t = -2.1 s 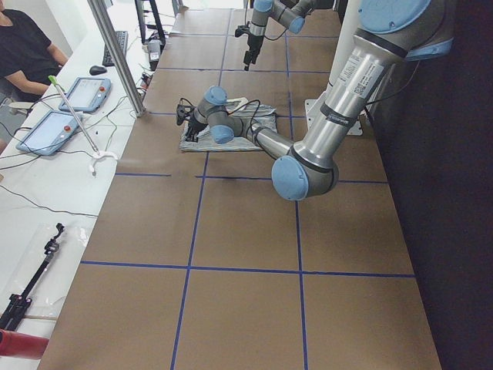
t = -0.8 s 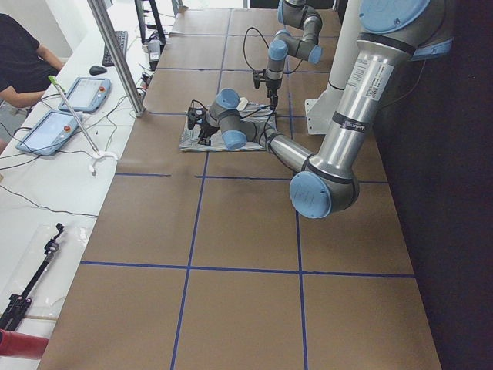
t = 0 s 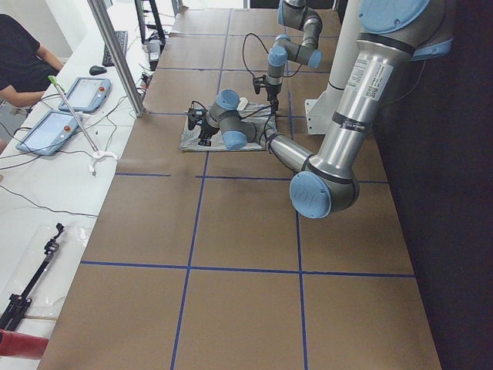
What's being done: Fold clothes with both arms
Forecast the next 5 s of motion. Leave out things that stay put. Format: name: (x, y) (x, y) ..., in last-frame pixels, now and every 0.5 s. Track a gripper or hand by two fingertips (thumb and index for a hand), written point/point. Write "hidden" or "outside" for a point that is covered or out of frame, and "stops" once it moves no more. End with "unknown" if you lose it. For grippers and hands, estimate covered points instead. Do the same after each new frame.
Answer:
robot's right gripper: (274, 115)/(270, 103) (275, 116)/(271, 104) (270, 113)/(266, 101) (266, 100)/(261, 88) (263, 101)/(259, 90) (258, 112)/(254, 100) (256, 115)/(252, 103) (253, 114)/(250, 102) (252, 112)/(249, 100) (252, 101)/(248, 90) (249, 104)/(245, 92)

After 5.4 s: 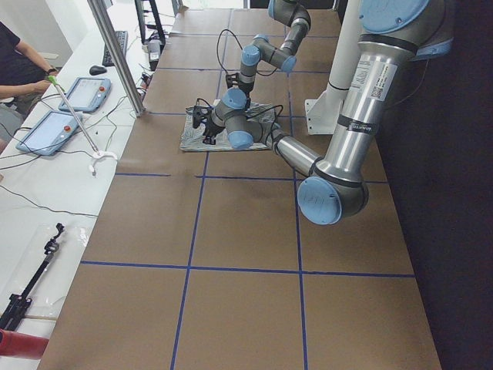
human hand on the left: (48, 80)/(52, 83) (48, 80)/(52, 83) (48, 80)/(52, 83) (48, 80)/(52, 83) (48, 80)/(52, 83) (48, 80)/(52, 83) (48, 80)/(52, 83) (48, 80)/(52, 83) (47, 78)/(51, 81) (42, 71)/(48, 75) (38, 64)/(44, 68)
robot's right gripper: (246, 111)/(243, 99) (249, 117)/(247, 105) (248, 119)/(246, 111) (246, 118)/(245, 115) (244, 115)/(244, 115) (245, 109)/(245, 109) (245, 108)/(245, 107) (245, 107)/(243, 98) (256, 106)/(259, 99) (261, 109)/(265, 105) (263, 109)/(268, 105)

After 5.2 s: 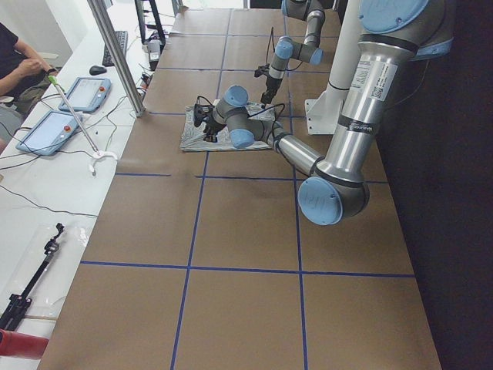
striped shirt: (230, 127) (230, 127) (230, 127) (231, 127) (233, 125) (236, 124) (237, 124) stops
human hand on the left: (36, 60)/(42, 65) (24, 48)/(26, 50) (11, 36)/(10, 34) (6, 31)/(2, 27) (6, 32)/(2, 28) (6, 33)/(2, 28) (6, 33)/(2, 29) (6, 33)/(2, 29) (6, 33)/(2, 29) (6, 34)/(2, 29) (6, 41)/(6, 41)
human hand on the right: (50, 76)/(53, 79) (50, 76)/(53, 79) (50, 76)/(53, 79) (50, 76)/(53, 79) (50, 76)/(53, 79) (50, 76)/(53, 79) (50, 76)/(53, 79) (50, 76)/(53, 79) (50, 76)/(53, 79) (50, 76)/(53, 79) (57, 70)/(62, 69)
robot's left gripper: (206, 140)/(206, 133) (206, 140)/(206, 133) (206, 140)/(206, 133) (206, 141)/(206, 134) (207, 139)/(207, 131) (228, 128)/(226, 121) (266, 135)/(262, 127) (285, 141)/(281, 134) (289, 145)/(284, 138) (291, 145)/(287, 140) (292, 146)/(288, 141)
robot's right gripper: (264, 110)/(269, 105) (266, 111)/(270, 108) (267, 111)/(270, 108) (269, 110)/(270, 109) (269, 108)/(269, 108) (274, 104)/(275, 104) (278, 102)/(278, 101) stops

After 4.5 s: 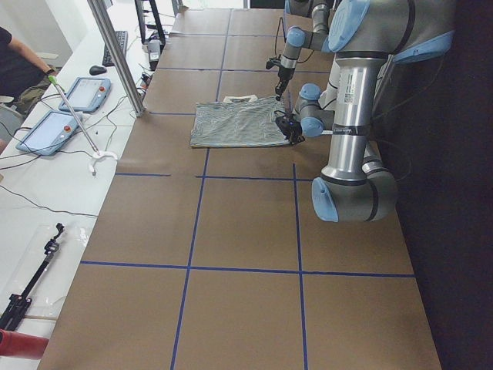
striped shirt: (240, 123) (240, 123) (240, 122) (242, 120) (242, 119) (239, 117) (235, 118) (231, 119) (229, 120) stops
human hand on the left: (6, 34)/(2, 29) (6, 41)/(6, 42) (5, 46)/(9, 50) outside outside outside outside outside outside outside outside
human hand on the right: (50, 76)/(53, 79) (58, 69)/(63, 68) (63, 65)/(69, 60) outside outside outside outside outside outside (65, 64)/(73, 61) (65, 64)/(73, 61)
robot's left gripper: (291, 145)/(287, 140) (292, 146)/(288, 141) (291, 144)/(289, 142) (290, 137)/(290, 137) (291, 116)/(291, 116) (269, 107)/(269, 107) (250, 112)/(250, 112) (234, 117)/(234, 117) (209, 128)/(209, 127) (199, 129)/(199, 124) (202, 122)/(202, 120)
robot's right gripper: (279, 102)/(279, 101) (278, 102)/(279, 101) (278, 101)/(278, 101) (278, 101)/(278, 100) (283, 90)/(284, 89) (265, 81)/(265, 80) (245, 82)/(245, 82) (228, 89)/(229, 89) (207, 99)/(212, 98) (189, 93)/(201, 89) (198, 85)/(209, 81)

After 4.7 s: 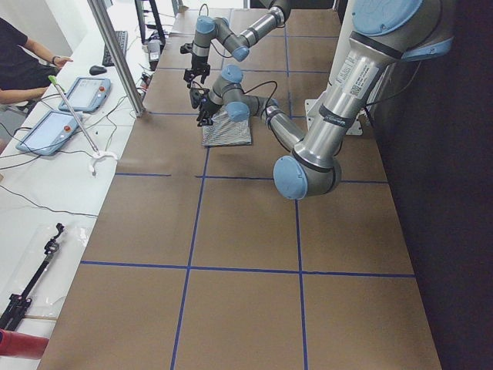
robot's left gripper: (200, 127)/(199, 122) (204, 121)/(204, 121) (185, 141)/(185, 141) (160, 191)/(171, 175) (189, 237)/(202, 214) (204, 251)/(216, 227) (197, 244)/(211, 221) (200, 248)/(213, 225) (201, 247)/(214, 223) stops
robot's right gripper: (191, 90)/(203, 86) (200, 80)/(210, 77) (205, 51)/(212, 47) (217, 24)/(219, 19) (231, 16)/(231, 10) (235, 14)/(235, 8) (236, 12)/(236, 6) (239, 11)/(239, 5) (240, 13)/(240, 7) (242, 15)/(242, 8) (246, 15)/(244, 8)

